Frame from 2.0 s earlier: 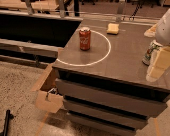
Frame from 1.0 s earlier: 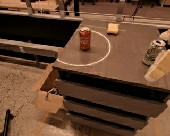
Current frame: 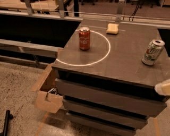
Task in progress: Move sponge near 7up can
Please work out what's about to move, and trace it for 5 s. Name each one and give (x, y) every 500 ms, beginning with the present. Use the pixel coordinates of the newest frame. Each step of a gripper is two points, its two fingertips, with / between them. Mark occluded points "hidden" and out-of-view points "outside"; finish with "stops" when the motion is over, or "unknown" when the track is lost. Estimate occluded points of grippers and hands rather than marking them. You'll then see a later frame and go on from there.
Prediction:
robot gripper with yellow fingers: (156, 88)/(169, 54) (153, 90)/(169, 58) (150, 92)/(169, 62) (140, 98)/(169, 69) (129, 99)/(163, 71) (119, 95)/(154, 69) (110, 87)/(144, 63) (103, 75)/(138, 55) (98, 70)/(133, 53) (95, 66)/(130, 51) (97, 61)/(134, 49)

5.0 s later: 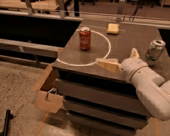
robot gripper with yellow fingers: (97, 61)/(134, 49) (99, 58)/(135, 46) (94, 58)/(129, 42) (86, 57)/(117, 36) (77, 56)/(104, 30) (71, 56)/(95, 25) (70, 55)/(93, 23) (67, 55)/(89, 20) (63, 53)/(82, 15) (52, 51)/(74, 9) (41, 48)/(70, 5)

